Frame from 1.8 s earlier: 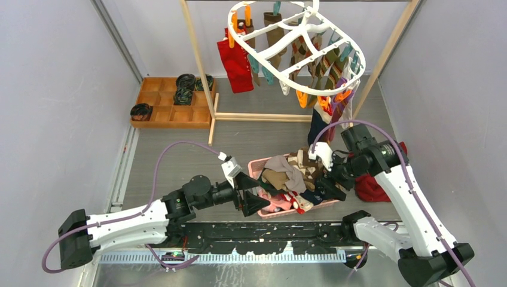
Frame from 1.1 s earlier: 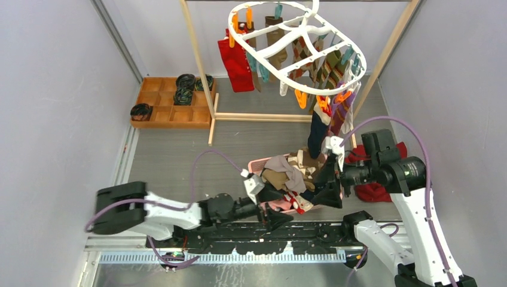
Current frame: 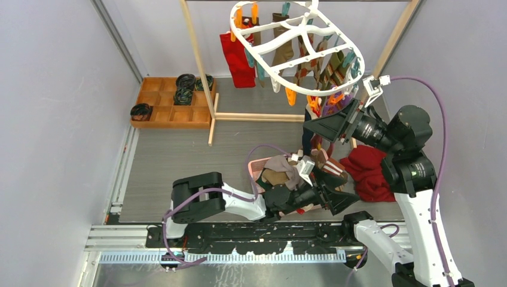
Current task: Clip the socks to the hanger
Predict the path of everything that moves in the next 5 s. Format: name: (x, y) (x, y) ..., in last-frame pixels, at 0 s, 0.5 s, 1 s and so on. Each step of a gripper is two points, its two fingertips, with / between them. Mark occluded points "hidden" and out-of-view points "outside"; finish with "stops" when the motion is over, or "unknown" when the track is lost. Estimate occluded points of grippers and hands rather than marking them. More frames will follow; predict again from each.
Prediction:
orange clothes clip: (291, 97) (288, 96) (286, 96) (287, 96) (289, 97) (291, 97) (293, 98) (286, 96) (276, 93) (267, 89) (264, 87)
robot's left gripper: (348, 180)/(359, 196) (352, 181)/(362, 191) (352, 179)/(361, 185) (356, 179)/(364, 186) (349, 188)/(356, 200) (301, 186)/(310, 205) (254, 178)/(269, 196) (237, 175)/(254, 190) (233, 175)/(250, 190) stops
robot's right gripper: (306, 122)/(312, 121) (312, 120)/(317, 117) (314, 116)/(319, 112) (322, 132)/(326, 121) (319, 137)/(325, 130) (329, 153)/(351, 149) (331, 162)/(353, 160) (314, 168)/(330, 161) (314, 166)/(331, 156) (328, 183)/(343, 164) (321, 192)/(326, 174)

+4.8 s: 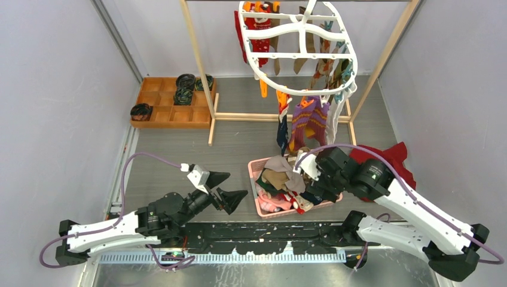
navy Santa sock: (314, 194) (313, 195) (321, 185) (308, 183) (283, 184) (273, 180) (259, 180) (243, 180) (238, 165) stops
orange clothes clip: (264, 87) (265, 88) (270, 90) (276, 93) (284, 95) (292, 97) (297, 98) (298, 98) (295, 98) (290, 97) (286, 96)
robot's left gripper: (231, 174)/(248, 190) (231, 175)/(248, 191) (234, 178)/(250, 195) (254, 185)/(263, 211) (270, 181)/(280, 206) (277, 183)/(277, 184) (254, 181)/(254, 181) (243, 165)/(244, 165) (236, 153)/(236, 153) stops
robot's right gripper: (324, 191)/(331, 170) (321, 184)/(321, 182) (331, 169)/(331, 169) (306, 165)/(307, 165) (286, 163)/(287, 163) (285, 162)/(285, 161) (285, 171)/(298, 150) (282, 186)/(288, 158) (262, 170)/(274, 142) (265, 189)/(271, 161) (241, 191)/(243, 168)

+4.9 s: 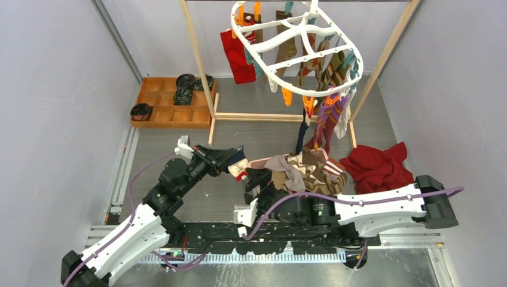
navy Santa sock: (238, 163) (237, 162) (241, 148) (239, 146) (233, 151) (237, 155) (241, 158) (244, 160) (244, 162) stops
robot's left gripper: (235, 150)/(235, 150) (234, 150)/(234, 150) (229, 150)/(229, 145) (197, 155)/(209, 154) (213, 153)/(227, 159) (233, 144)/(242, 155) (242, 148)/(246, 155) (245, 150)/(245, 150) (240, 145)/(247, 157) (236, 143)/(244, 157) (245, 151)/(251, 166)
robot's right gripper: (245, 193)/(246, 170) (234, 176)/(236, 163) (244, 152)/(244, 151) (243, 137)/(243, 136) (244, 140)/(244, 139) (247, 146)/(248, 145) (248, 147)/(248, 146) (248, 148)/(249, 148) (250, 147)/(250, 147) (253, 150)/(253, 149) (252, 154)/(252, 153)

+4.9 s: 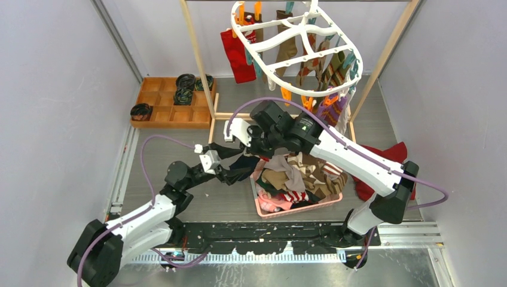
navy Santa sock: (246, 164) (245, 171) (243, 170) (240, 168) (239, 170) (248, 170) (260, 173) (267, 179) (267, 179) (260, 178) (258, 174)
robot's left gripper: (243, 151)/(250, 167) (248, 155)/(251, 162) (244, 157)/(244, 158) (235, 155)/(235, 156) (234, 156)/(234, 156) (234, 157)/(235, 160) (236, 156)/(241, 174) (249, 154)/(253, 172) (257, 159)/(258, 167) (249, 162)/(250, 162) (246, 157)/(246, 158)
robot's right gripper: (253, 153)/(253, 152) (251, 156)/(251, 155) (255, 167)/(259, 144) (250, 167)/(256, 142) (239, 166)/(241, 153) (243, 162)/(243, 161) (261, 161)/(261, 160) (264, 168)/(264, 167) (264, 168)/(264, 167) (272, 183)/(278, 157) (255, 183)/(261, 156)

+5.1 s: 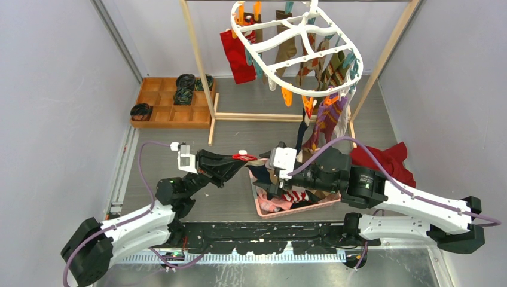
navy Santa sock: (257, 173) (257, 173) (257, 172) (296, 163) (315, 161) (314, 164) (310, 160) stops
robot's left gripper: (246, 157)/(246, 158) (243, 157)/(243, 158) (242, 157)/(243, 159) (234, 144)/(243, 164) (260, 125)/(271, 139) (269, 101)/(282, 108) (278, 97)/(288, 100) (281, 95)/(293, 99) (283, 95)/(295, 99) (280, 90)/(293, 95) (281, 88)/(293, 93)
robot's right gripper: (254, 181)/(259, 155) (250, 166)/(251, 160) (250, 160)/(251, 159) (300, 145)/(300, 145) (318, 148)/(318, 147) (312, 151)/(313, 151) (309, 148)/(309, 148) stops

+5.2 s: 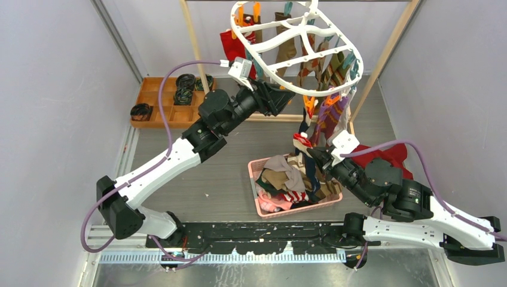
robot's left gripper: (282, 87)/(294, 91) (284, 86)/(296, 91) (288, 88)/(297, 92) (294, 91)/(298, 93) (285, 85)/(295, 89) (279, 85)/(291, 88) (274, 96)/(291, 99) (276, 90)/(295, 93) (274, 93)/(293, 98) (264, 87)/(283, 93) (266, 86)/(281, 91)

